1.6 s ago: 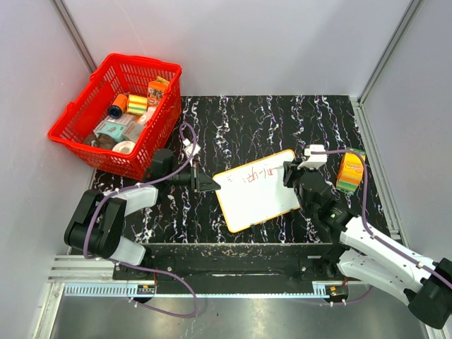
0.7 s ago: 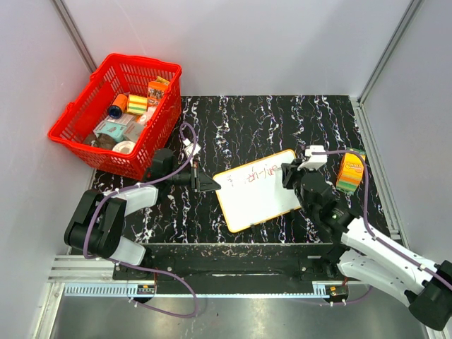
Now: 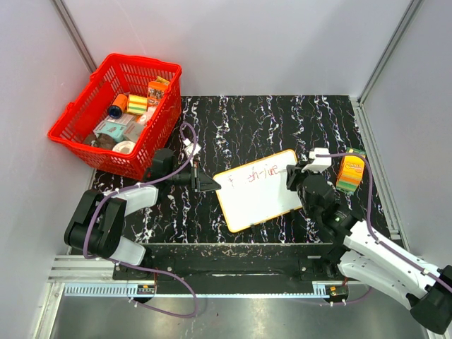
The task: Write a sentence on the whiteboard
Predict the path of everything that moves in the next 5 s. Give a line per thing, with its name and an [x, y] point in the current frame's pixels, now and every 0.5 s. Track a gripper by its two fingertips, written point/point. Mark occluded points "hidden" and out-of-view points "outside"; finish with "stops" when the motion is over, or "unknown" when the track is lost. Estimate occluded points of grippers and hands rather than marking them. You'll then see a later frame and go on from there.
red-ink marker: [287, 170] [288, 164] [289, 159] [289, 159] [288, 164] [288, 167] [289, 169] [290, 167] stops
robot's right gripper: [289, 166]/[292, 166] [292, 156]/[294, 157] [291, 152]/[293, 152] [290, 155]/[293, 155] [291, 160]/[294, 160] [291, 164]/[293, 164] [292, 165]/[294, 165] [293, 159]/[296, 159] [295, 157]/[298, 158] [293, 158]/[296, 158] [293, 161]/[296, 161]

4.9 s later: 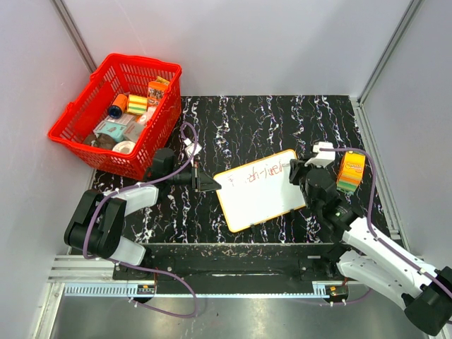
red-ink marker: [291, 165] [292, 167] [292, 170] [294, 172] [293, 173] [281, 178] [261, 189] [254, 191] [260, 185] [263, 176] [271, 166]
robot's left gripper: [221, 186]/[221, 186] [221, 186]/[221, 186] [221, 186]/[221, 186] [221, 186]/[221, 186] [221, 186]/[221, 186] [221, 186]/[221, 186] [221, 186]/[221, 186] [221, 186]/[221, 186] [221, 183]/[224, 186] [209, 180]/[220, 186] [216, 197]/[226, 200]
robot's right gripper: [293, 160]/[296, 160] [294, 163]/[297, 163] [292, 166]/[295, 166] [298, 167]/[300, 167] [296, 168]/[298, 168] [280, 174]/[283, 174] [259, 185]/[261, 184] [250, 189]/[252, 187] [260, 181]/[262, 180] [260, 176]/[263, 175] [272, 158]/[274, 158]

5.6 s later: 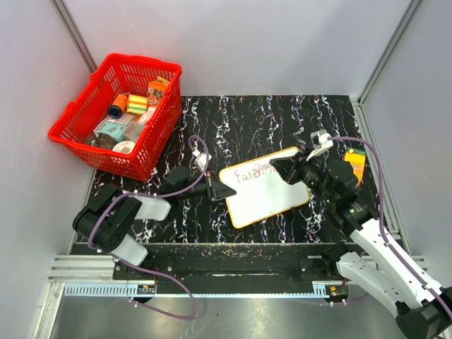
yellow-framed whiteboard: [265, 187] [256, 179] [252, 177] stops
red-ink marker: [273, 165] [270, 165] [252, 178] [243, 176] [240, 176] [238, 178] [237, 180] [237, 182] [239, 181] [243, 178] [242, 178]
robot's left gripper: [235, 190]/[235, 191] [225, 183]/[225, 183] [221, 180]/[221, 180] stops
robot's right gripper: [272, 160]/[274, 159] [271, 161]/[273, 160] [250, 173]/[252, 172] [241, 172]/[244, 170] [239, 172]/[242, 170] [237, 174]/[239, 173] [235, 175]/[238, 174] [236, 179]/[238, 178] [240, 177]/[242, 176] [242, 175]/[245, 174] [242, 175]/[245, 174]

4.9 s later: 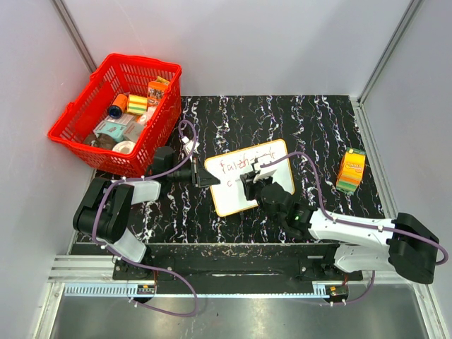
red-ink marker: [242, 179] [240, 177] [239, 179] [241, 180] [242, 180] [243, 176] [246, 173] [250, 171] [250, 172] [248, 175] [248, 176]
robot's right gripper: [242, 175]/[245, 174] [240, 174]/[242, 173] [240, 175]/[242, 174] [241, 176]/[244, 176] [244, 176]/[246, 175] [243, 172]/[245, 171] [241, 173]/[243, 172] [254, 165]/[256, 164] [250, 168]/[252, 168] [247, 170]/[250, 170] [248, 172]/[251, 172]

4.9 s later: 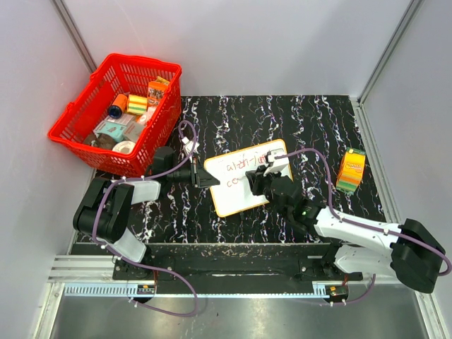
robot's right gripper: [248, 172]/[250, 171] [249, 175]/[252, 175] [251, 172]/[253, 172] [250, 170]/[253, 170] [251, 172]/[253, 171] [252, 173]/[254, 173] [257, 170]/[260, 169] [254, 170]/[257, 169] [253, 169]/[255, 169] [253, 170]/[255, 169] [254, 174]/[257, 174]

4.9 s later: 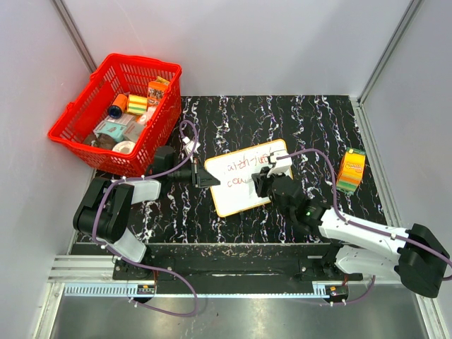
red-ink marker: [254, 179] [254, 179] [254, 175] [255, 173] [255, 173] [255, 175] [259, 174] [262, 172] [262, 172] [261, 172] [258, 171]
robot's right gripper: [254, 174]/[257, 174] [254, 174]/[257, 173] [255, 170]/[258, 170] [255, 168]/[258, 168] [255, 169]/[258, 168] [256, 170]/[259, 170] [258, 171]/[260, 171] [262, 168]/[265, 167] [263, 168]/[266, 168] [262, 167]/[265, 167] [259, 167]/[261, 166]

